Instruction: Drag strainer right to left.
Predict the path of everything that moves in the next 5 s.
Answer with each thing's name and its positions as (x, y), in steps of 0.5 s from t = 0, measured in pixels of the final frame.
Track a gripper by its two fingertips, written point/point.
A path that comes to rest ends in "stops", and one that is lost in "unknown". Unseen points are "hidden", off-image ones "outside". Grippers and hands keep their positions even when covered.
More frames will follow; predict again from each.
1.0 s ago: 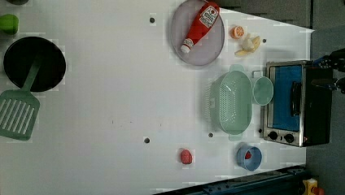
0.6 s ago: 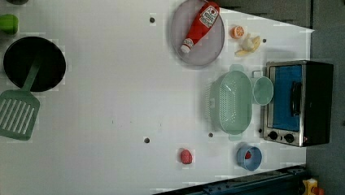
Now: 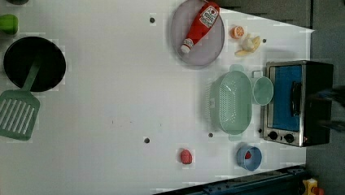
green oval strainer: (231, 102) (231, 102) (231, 102) (229, 104) (223, 103) (214, 107) (202, 108) (185, 106) (166, 103) (149, 104) (134, 107)
black robot gripper: (307, 97)/(317, 123) (237, 107)/(248, 128) (230, 92)/(234, 115) (221, 96)/(222, 120) (213, 94)/(212, 118) (202, 99)/(204, 124) (189, 96)/(187, 122) (169, 96)/(170, 123) (148, 92)/(148, 120) (129, 95)/(130, 124) (116, 97)/(118, 127)

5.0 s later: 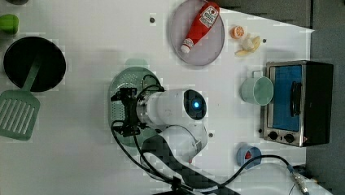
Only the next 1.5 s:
black robot gripper: (111, 99)/(113, 129) (171, 82)/(176, 112) (232, 66)/(239, 95) (275, 54)/(284, 82)

